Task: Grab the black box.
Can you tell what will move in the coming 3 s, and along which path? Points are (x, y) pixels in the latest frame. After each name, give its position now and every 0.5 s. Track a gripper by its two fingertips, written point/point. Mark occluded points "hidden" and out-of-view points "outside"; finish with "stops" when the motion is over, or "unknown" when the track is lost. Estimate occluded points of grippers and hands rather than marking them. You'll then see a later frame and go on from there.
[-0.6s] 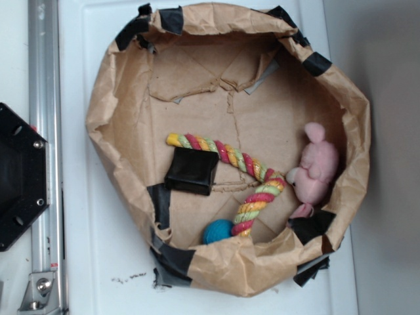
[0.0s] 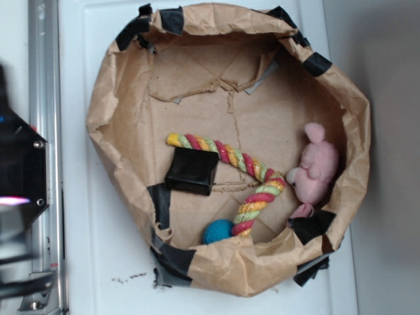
black box: (192, 171) (192, 171) (192, 171) (192, 171) (192, 171) (188, 175) (186, 177)
multicolored rope toy: (238, 176) (238, 176) (238, 176) (238, 176) (238, 176) (243, 180) (247, 182)
blue ball: (219, 235) (219, 235) (219, 235) (219, 235) (219, 235) (224, 239) (227, 242)
black robot gripper: outside (186, 200)/(164, 135) (190, 202)/(157, 138) (205, 180)/(150, 134) (220, 159)/(142, 130) (215, 177)/(147, 143) (213, 188)/(150, 151)

